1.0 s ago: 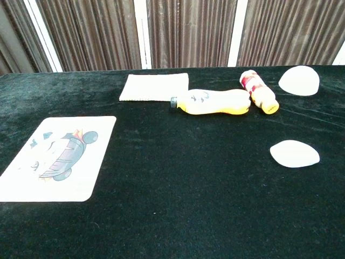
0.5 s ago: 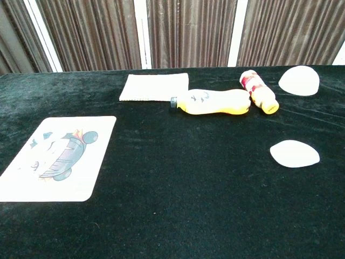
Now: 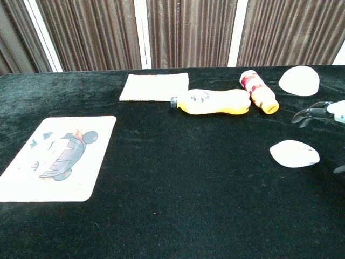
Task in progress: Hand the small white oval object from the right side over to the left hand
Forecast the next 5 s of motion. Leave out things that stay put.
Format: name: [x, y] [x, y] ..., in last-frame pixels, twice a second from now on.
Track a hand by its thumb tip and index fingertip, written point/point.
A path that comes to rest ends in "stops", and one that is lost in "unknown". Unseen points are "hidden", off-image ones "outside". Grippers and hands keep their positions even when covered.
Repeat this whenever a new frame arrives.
white computer mouse: [294, 154] [294, 154] [275, 149] [214, 154] [182, 177] [167, 188] [167, 188] [167, 188] [167, 188] [167, 188] [161, 191]
left robot hand: outside outside outside outside outside outside outside [57, 162]/[118, 125] [101, 184]/[160, 160] [146, 195]/[204, 177] [145, 206]/[180, 194]
right robot hand: [334, 172]/[292, 121] [314, 176]/[279, 139] [288, 163]/[260, 136] [234, 149]/[192, 151] [199, 161]/[160, 179] [186, 167]/[127, 199] [271, 94]/[209, 65] outside outside outside outside

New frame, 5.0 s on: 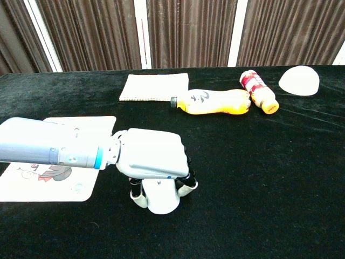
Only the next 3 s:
white computer mouse: [161, 191] [106, 146] [50, 145] [33, 160] [48, 161] [52, 161] [52, 161]
left robot hand: [145, 206]/[180, 194] [90, 163]/[123, 151] [33, 156]/[68, 147] [16, 168]/[51, 165] [29, 167]/[67, 167] [24, 138]/[88, 136] [7, 83]/[45, 63]

